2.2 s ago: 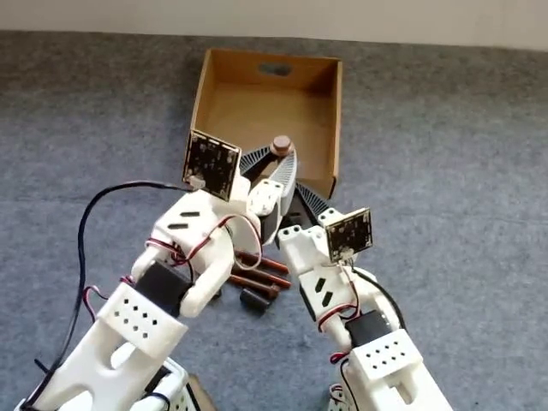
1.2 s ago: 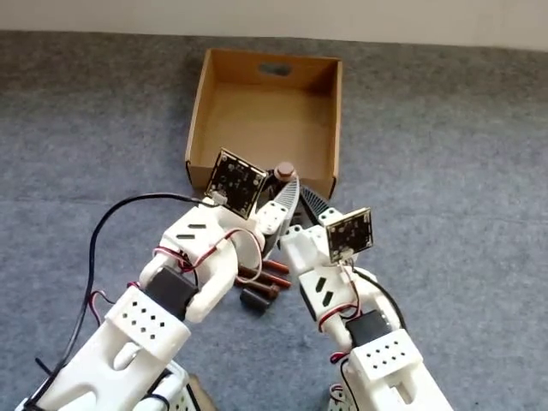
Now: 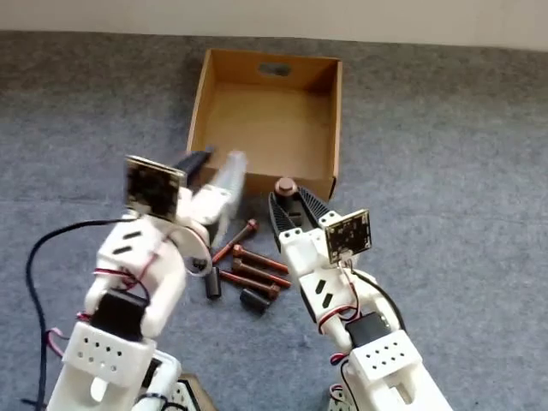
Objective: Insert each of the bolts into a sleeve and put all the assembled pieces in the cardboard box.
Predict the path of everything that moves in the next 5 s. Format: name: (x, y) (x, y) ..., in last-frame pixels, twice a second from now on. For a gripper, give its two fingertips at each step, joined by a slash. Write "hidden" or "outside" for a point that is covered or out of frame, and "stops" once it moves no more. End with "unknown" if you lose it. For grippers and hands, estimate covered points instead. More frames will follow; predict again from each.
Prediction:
copper bolt: (286, 193) (287, 189) (289, 129) hidden (293, 155) hidden hidden (301, 158) hidden hidden hidden
black sleeve: (286, 198) (288, 194) (290, 134) hidden hidden hidden hidden (301, 155) hidden hidden hidden
left gripper: (210, 150)/(239, 154) (161, 166)/(174, 166) (152, 183)/(163, 181) stops
right gripper: (273, 193)/(299, 187) (275, 191)/(300, 187) (277, 133)/(301, 128) (282, 121)/(303, 117) (285, 149)/(304, 146) (289, 160)/(307, 158) (289, 157)/(309, 154) (287, 145)/(312, 141) (280, 158)/(299, 154) (291, 158)/(305, 155) (295, 158)/(309, 155)

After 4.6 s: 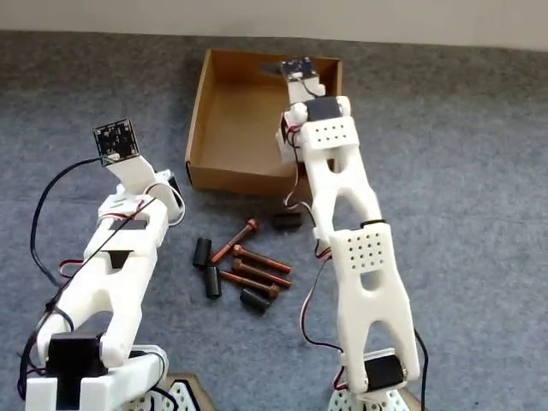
left gripper: (153, 183)/(164, 181) (153, 183)/(164, 181) (153, 183)/(164, 181) (153, 183)/(164, 181) (153, 180)/(164, 178) (158, 171)/(168, 169) (165, 161)/(175, 160) (166, 163)/(176, 162) (158, 162)/(168, 161) (144, 156)/(154, 154) (138, 183)/(148, 181)
right gripper: (294, 158)/(307, 154) (296, 158)/(310, 155) (298, 159)/(312, 156) (307, 148)/(321, 145) (345, 125)/(357, 125) (368, 134)/(379, 135) (367, 157)/(379, 158) (359, 160)/(371, 160) (359, 151)/(370, 151) (386, 114)/(397, 116) (385, 103)/(397, 105)

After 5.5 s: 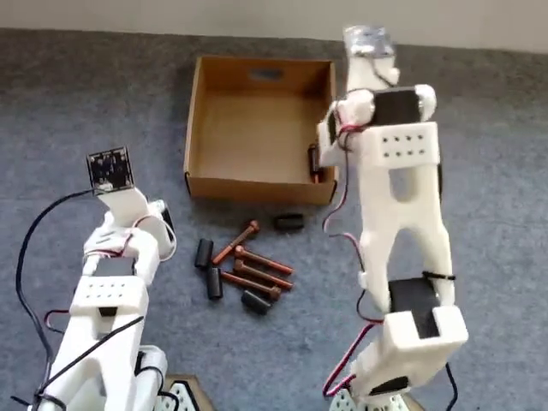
right gripper: (345, 151)/(357, 149) (304, 216)/(318, 208) (290, 235)/(303, 221) (285, 239)/(298, 218) (282, 240)/(294, 215) (282, 239)/(293, 215) (285, 236)/(293, 217) (287, 234)/(297, 217) (294, 233)/(306, 218) (301, 232)/(315, 218) (317, 248)/(333, 238)

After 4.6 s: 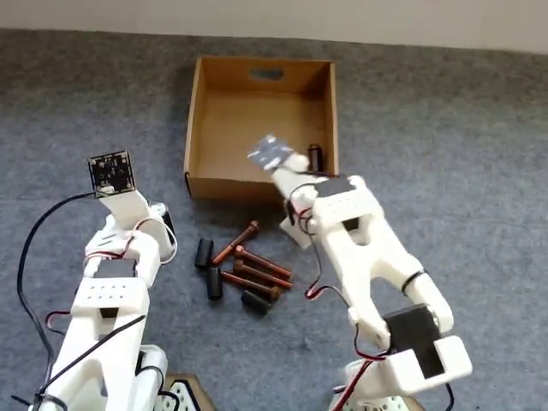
left gripper: (146, 217)/(157, 214) (146, 217)/(157, 214) (146, 217)/(157, 214) (146, 217)/(157, 214) (146, 217)/(157, 214) (146, 217)/(157, 214) (146, 217)/(157, 214) (146, 217)/(157, 214) (146, 217)/(157, 214) (152, 219)/(162, 217) (176, 221)/(189, 222)
right gripper: (303, 231)/(318, 218) (322, 255)/(339, 245) (326, 261)/(345, 252) (326, 263)/(346, 252) (326, 265)/(347, 253) (325, 263)/(346, 252) (323, 261)/(343, 250) (321, 259)/(341, 248) (326, 261)/(343, 252) (314, 246)/(332, 238) (316, 243)/(335, 237)

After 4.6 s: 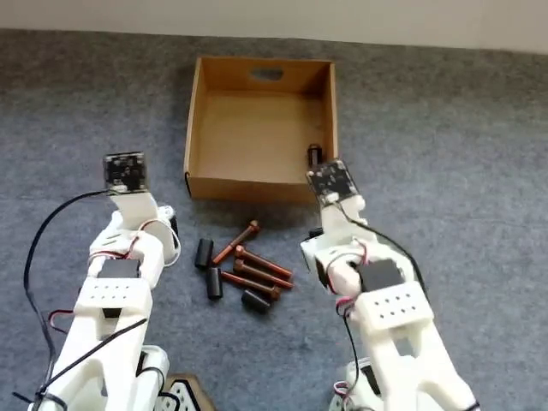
black sleeve: (319, 238) (325, 240) (332, 242) stops
left gripper: (153, 219)/(164, 218) (182, 221)/(195, 224) (211, 223)/(227, 230) (227, 224)/(246, 235) (226, 224)/(247, 237) (225, 224)/(247, 239) (221, 228)/(243, 243) (220, 232)/(240, 246) (224, 233)/(240, 245) (231, 234)/(242, 242) (228, 233)/(239, 240)
right gripper: (311, 242)/(330, 235) (317, 244)/(336, 237) (323, 245)/(342, 240) stops

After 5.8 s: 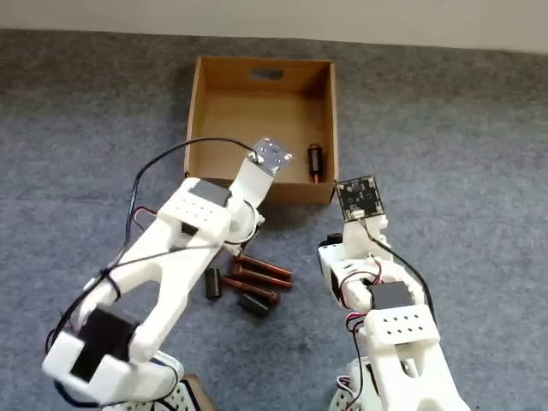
black sleeve: (336, 243) (336, 244) (336, 245) (336, 245) (336, 245) (332, 226) (327, 202) (321, 184) (313, 193) stops
copper bolt: (225, 241) (189, 236) (172, 235) (167, 235) (162, 235) (177, 200) (196, 156) (222, 124) (277, 139) (286, 144) (295, 150)
left gripper: (223, 230)/(235, 238) (187, 223)/(199, 229) (169, 221)/(182, 226) (164, 223)/(176, 228) (158, 225)/(171, 229) (171, 191)/(186, 194) (188, 148)/(207, 151) (213, 116)/(235, 119) (268, 128)/(291, 134) (277, 134)/(300, 140) (287, 139)/(309, 145)
right gripper: (326, 246)/(346, 241) (326, 247)/(346, 243) (326, 247)/(346, 243) (326, 247)/(346, 243) (326, 247)/(346, 243) (321, 227)/(343, 222) (315, 201)/(339, 195) (309, 182)/(334, 175) (301, 191)/(326, 183) stops

